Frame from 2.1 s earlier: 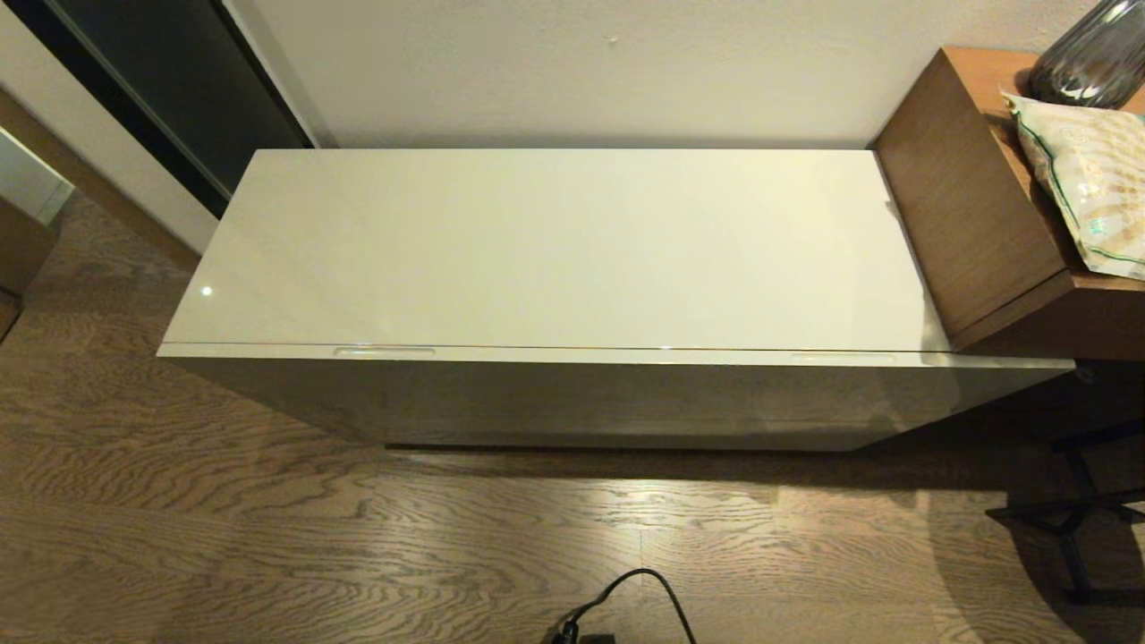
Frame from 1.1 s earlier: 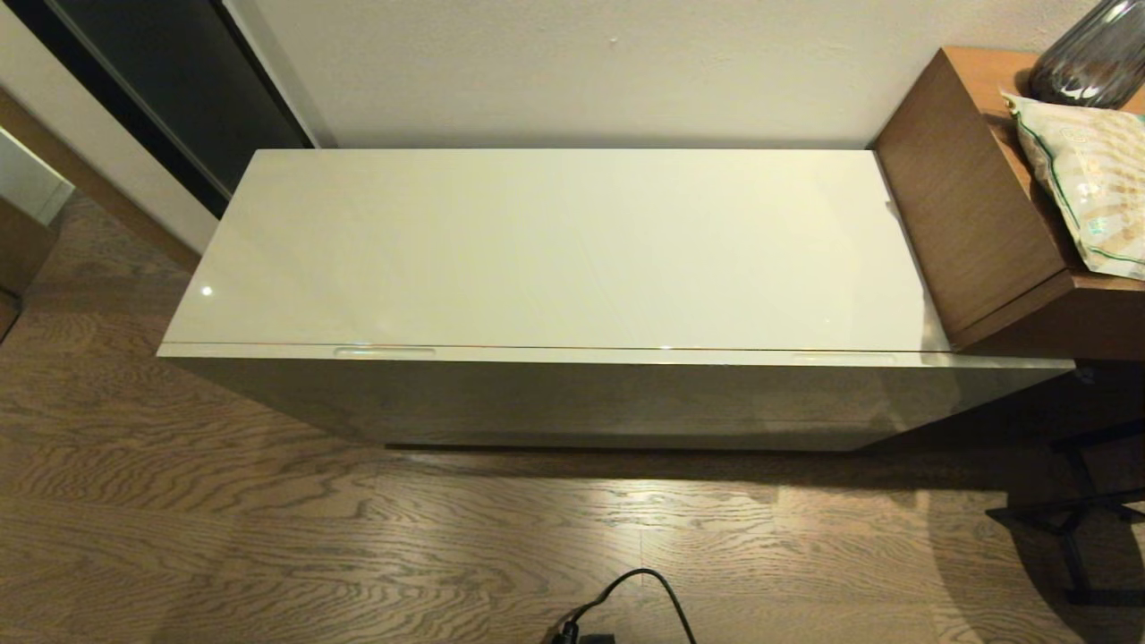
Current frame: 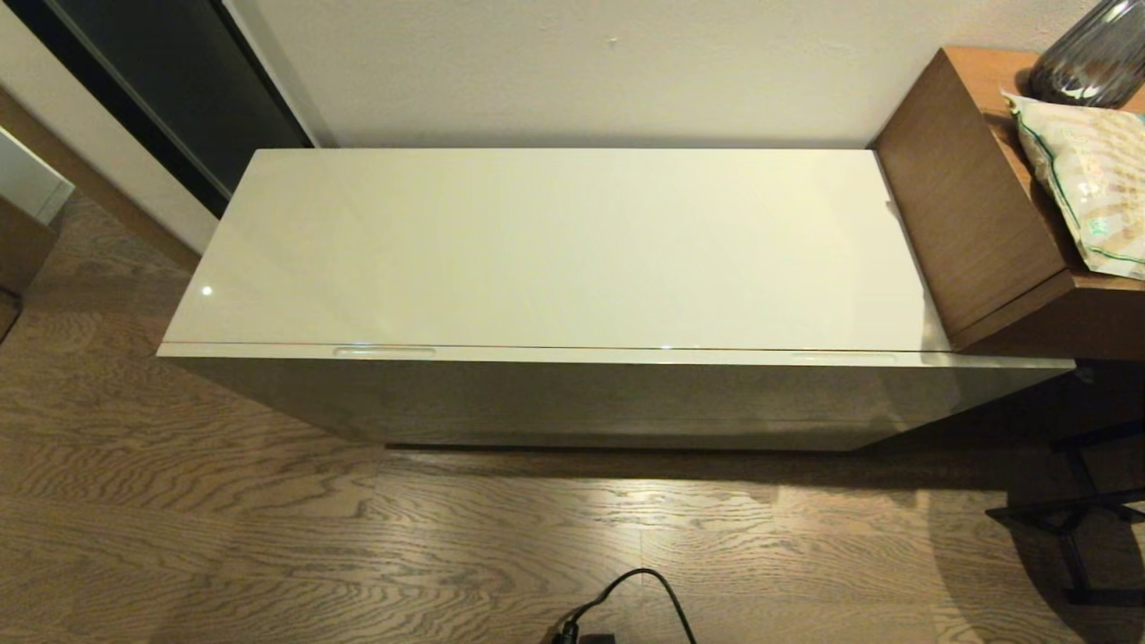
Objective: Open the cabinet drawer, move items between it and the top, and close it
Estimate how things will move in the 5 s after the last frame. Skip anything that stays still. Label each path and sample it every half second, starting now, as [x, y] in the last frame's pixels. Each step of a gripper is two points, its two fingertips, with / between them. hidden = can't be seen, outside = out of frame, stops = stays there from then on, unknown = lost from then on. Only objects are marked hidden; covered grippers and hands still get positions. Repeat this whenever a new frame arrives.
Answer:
glossy white cabinet drawer: [617, 379] [617, 379] [617, 379] [617, 379] [617, 379] [617, 379] [617, 379] [617, 379] [617, 382] [618, 396] [618, 430]
robot gripper: outside outside outside [377, 383]/[377, 392] [398, 369]/[398, 376] [398, 362]/[398, 369] [394, 358]/[394, 365] [392, 355]/[392, 362] [392, 357]/[392, 364] [387, 391]/[387, 398] [377, 472]/[377, 479]

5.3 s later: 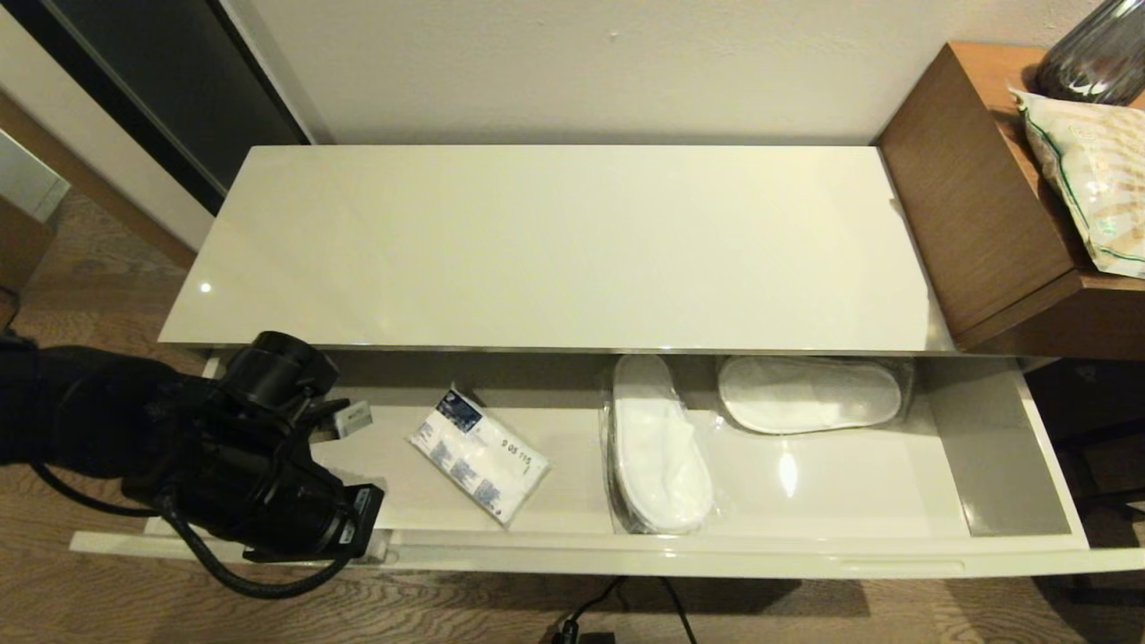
glossy white cabinet drawer: [617, 462] [617, 493] stops
white and blue tissue pack: [478, 456] [476, 496] stops
robot gripper: [360, 547]/[358, 555] [365, 517]/[363, 524] [398, 480]/[396, 487] [416, 467]/[414, 476] [414, 443]/[390, 490] [416, 437]/[380, 503] [423, 440]/[384, 508] [433, 441]/[392, 508] [450, 441]/[405, 504] [467, 439]/[418, 500] [488, 424]/[435, 479]

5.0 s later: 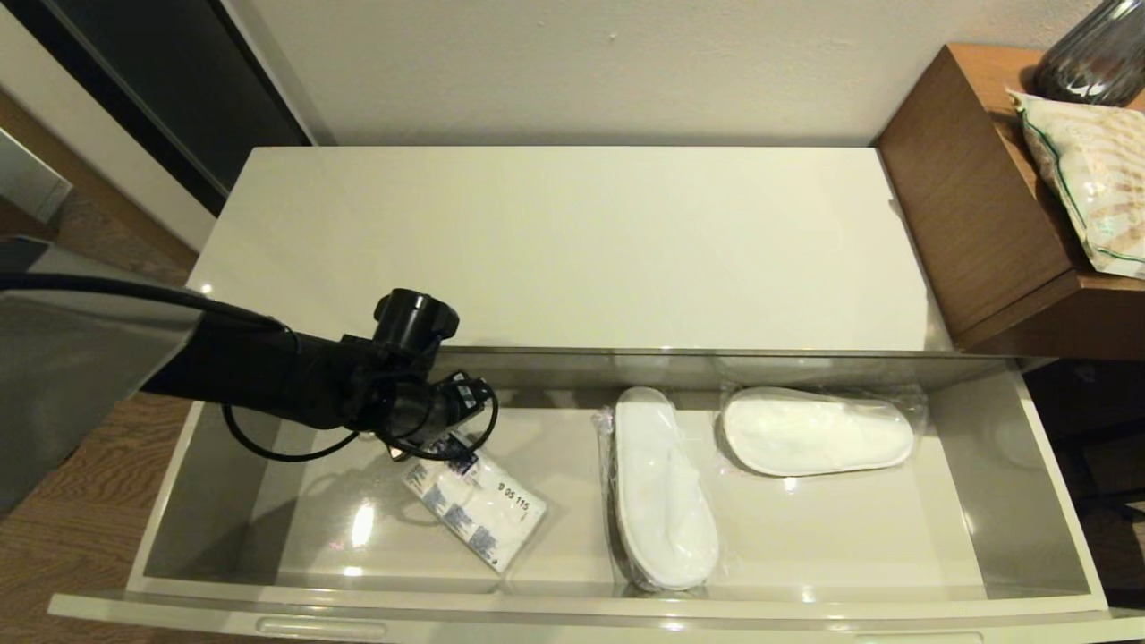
robot gripper: [488, 424]/[435, 479] [486, 411]/[434, 460] [485, 406]/[433, 452] [483, 424]/[428, 472] [484, 444]/[427, 494] [496, 449]/[439, 499] [499, 448]/[446, 498] [499, 453]/[445, 502] [492, 464]/[437, 515] [485, 475]/[429, 527] [481, 481]/[425, 534]

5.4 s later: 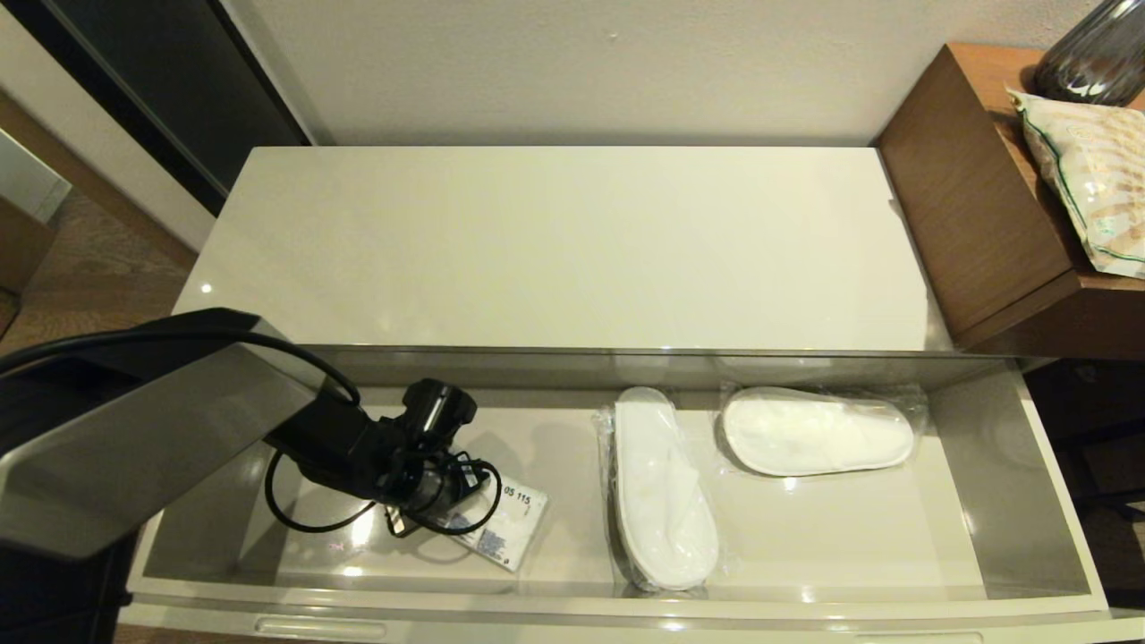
white and blue tissue pack: [478, 503] [478, 503] [478, 503] [478, 503] [478, 503] [480, 503] [481, 503] [476, 503] [466, 497] [425, 451] [373, 370]
robot gripper: [481, 481]/[426, 533] [493, 468]/[439, 518] [497, 467]/[443, 515] [497, 468]/[444, 515] [497, 468]/[445, 515] [490, 476]/[454, 510] [484, 482]/[460, 504] [477, 484]/[457, 504] [464, 480]/[445, 499] [415, 438]/[397, 459] [356, 354]/[338, 380]

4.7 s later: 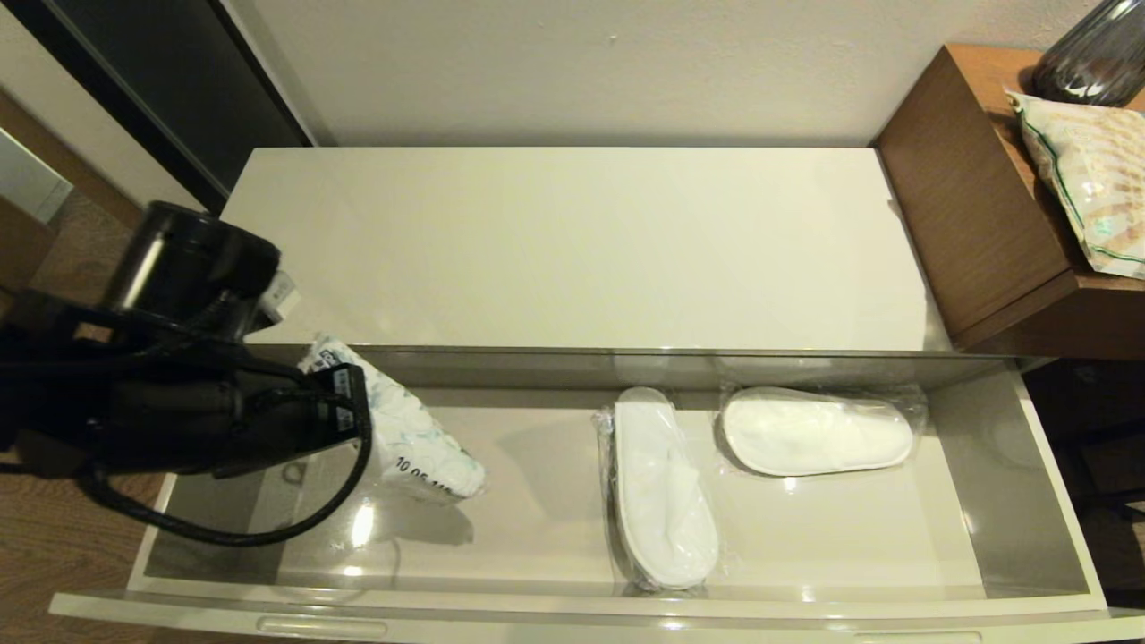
white and blue tissue pack: [392, 419] [364, 342] [358, 213] [284, 200] [277, 249] [283, 279] stops
robot gripper: [378, 404]/[360, 428] [347, 326]/[329, 353] [347, 197]/[326, 225] [290, 189]/[268, 212] [290, 227]/[267, 247] [307, 237]/[249, 270] [326, 230]/[258, 273] [351, 258]/[283, 310] [329, 352]/[283, 399] [307, 446]/[283, 487] [284, 529]/[279, 546]

